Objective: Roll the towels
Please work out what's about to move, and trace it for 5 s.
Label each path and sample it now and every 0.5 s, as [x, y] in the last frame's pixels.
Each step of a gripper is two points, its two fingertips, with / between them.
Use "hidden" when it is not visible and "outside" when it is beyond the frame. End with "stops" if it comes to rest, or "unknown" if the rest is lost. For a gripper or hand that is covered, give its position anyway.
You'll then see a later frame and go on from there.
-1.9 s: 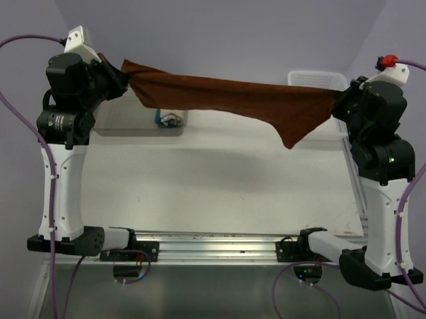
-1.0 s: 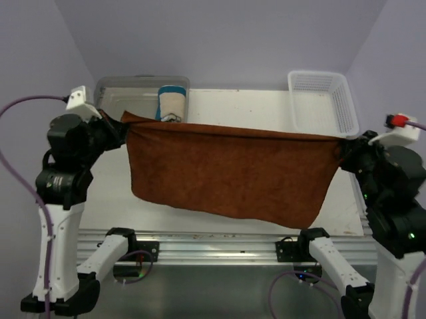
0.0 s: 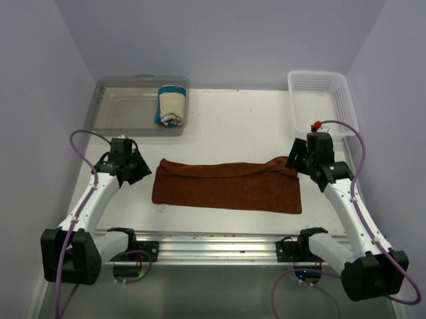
brown towel: [228, 187] [228, 187] [228, 187] [230, 186] [230, 185] [228, 175] [223, 156] [229, 149] [226, 179] [228, 186] [225, 171]
robot's left gripper: [142, 177]/[150, 172] [147, 198]/[156, 193] [154, 201]/[156, 200] [158, 185]/[158, 185] [154, 181]/[154, 181] [155, 181]/[155, 181] [149, 127]/[149, 127] [123, 110]/[123, 110] [118, 130]/[118, 130] [147, 158]/[147, 158] [141, 139]/[141, 139]
robot's right gripper: [288, 161]/[303, 166] [282, 166]/[297, 171] [284, 175]/[299, 181] [286, 200]/[295, 206] [288, 208]/[296, 214] [291, 212]/[291, 212] [309, 155]/[310, 155] [339, 144]/[339, 144] [343, 166]/[343, 166] [304, 158]/[304, 158] [306, 140]/[306, 140]

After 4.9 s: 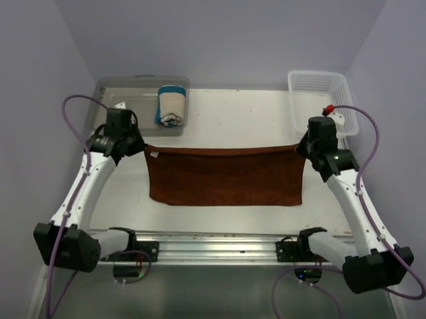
brown towel: [225, 177] [226, 136] [225, 185] [222, 193] [221, 189] [220, 183] [219, 182] [220, 190] stops
robot's left gripper: [144, 146]/[144, 146] [121, 120]/[121, 120] [106, 141]/[106, 141] [142, 167]/[142, 167] [146, 158]/[146, 158] [144, 151]/[144, 151] [143, 158]/[143, 158] [143, 181]/[143, 181] [145, 190]/[145, 190] stops
robot's right gripper: [303, 145]/[303, 145] [338, 138]/[338, 138] [348, 169]/[349, 169] [298, 168]/[299, 168] [289, 152]/[290, 152] [286, 144]/[286, 144] [289, 152]/[289, 153] [293, 180]/[294, 180] [292, 190]/[292, 190] [292, 192]/[292, 192] [292, 195]/[293, 195]

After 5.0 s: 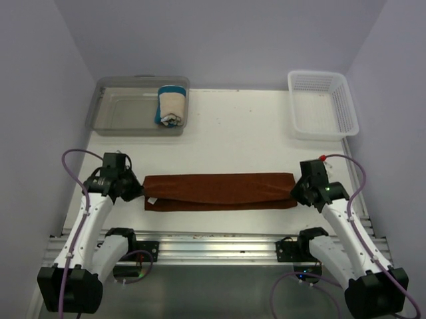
robot's left gripper: [144, 192]/[144, 192] [143, 196]/[143, 196] [135, 191]/[148, 182] [152, 185]/[164, 180] [155, 186]/[166, 182] [149, 179]/[163, 173] [148, 183]/[161, 178] [148, 183]/[161, 178] [149, 184]/[162, 178] [149, 187]/[162, 182] [154, 190]/[166, 186]
robot's right gripper: [292, 195]/[293, 195] [294, 199]/[294, 199] [287, 187]/[296, 193] [278, 182]/[280, 183] [278, 180]/[281, 181] [292, 181]/[302, 187] [284, 191]/[294, 197] [288, 185]/[298, 191] [288, 190]/[295, 195] [292, 191]/[292, 191] [286, 169]/[286, 170]

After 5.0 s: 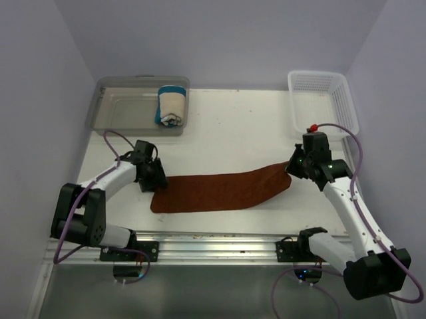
brown towel: [221, 190] [206, 193] [196, 193] [194, 193] [193, 193] [192, 193] [190, 193] [188, 193] [190, 193] [193, 192] [195, 192]
robot's left gripper: [155, 190]/[167, 185] [165, 186]/[176, 182] [152, 184]/[164, 179] [153, 188]/[164, 182] [152, 191]/[164, 186] [152, 191]/[163, 186] [152, 191]/[163, 186] [137, 170]/[147, 164] [130, 173]/[140, 166] [147, 177]/[158, 172] [148, 176]/[161, 172]
robot's right gripper: [285, 168]/[285, 169] [239, 173]/[240, 173] [196, 183]/[196, 183] [182, 185]/[182, 185] [174, 185]/[175, 184] [172, 186]/[172, 185] [167, 185]/[167, 185] [167, 186]/[167, 185] [177, 188]/[190, 183] [224, 192]/[237, 191] [224, 196]/[225, 196]

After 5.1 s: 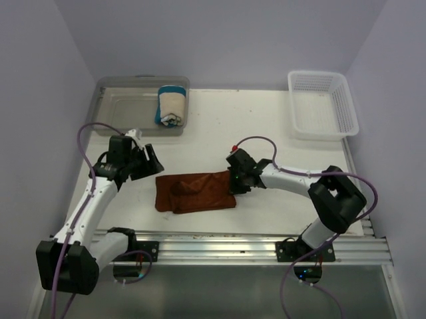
brown towel: [196, 192] [212, 190] [229, 188] [239, 187] stops
robot's left gripper: [149, 173]/[163, 169] [156, 173]/[170, 170] [167, 185]/[178, 182] [178, 187]/[188, 186] [177, 187]/[187, 185] [179, 189]/[189, 187] [183, 192]/[191, 191] [182, 192]/[190, 190] [185, 192]/[191, 190] [192, 192]/[196, 192] [198, 194]/[201, 193]
robot's right gripper: [230, 193]/[231, 193] [270, 184]/[273, 184] [247, 166]/[259, 165] [221, 179]/[232, 175] [226, 177]/[229, 176] [216, 167]/[217, 167] [209, 168]/[215, 165] [210, 186]/[218, 182] [209, 191]/[215, 188] [213, 189]/[213, 189] [211, 183]/[211, 183]

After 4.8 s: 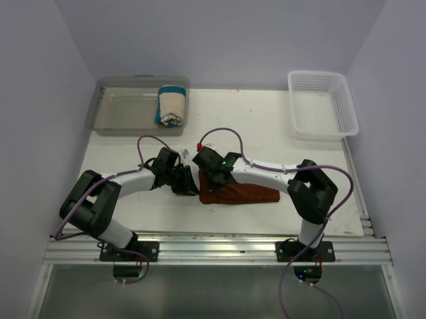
brown towel: [239, 187] [235, 187] [233, 187] [232, 187] [231, 187] [229, 187] [227, 187] stops
robot's left gripper: [196, 194]/[199, 193] [199, 194]/[202, 193] [194, 191]/[198, 190] [193, 189]/[196, 188] [193, 189]/[197, 188] [193, 189]/[197, 188] [193, 189]/[197, 188] [176, 183]/[180, 181] [181, 177]/[186, 176] [183, 177]/[193, 175] [191, 175]/[191, 175]
robot's right gripper: [213, 186]/[213, 186] [206, 178]/[206, 178] [204, 178]/[204, 178] [206, 180]/[206, 180] [203, 177]/[203, 177] [201, 177]/[201, 177] [196, 175]/[196, 175] [191, 182]/[199, 179] [235, 169]/[243, 168] [257, 170]/[264, 170] [256, 170]/[257, 170]

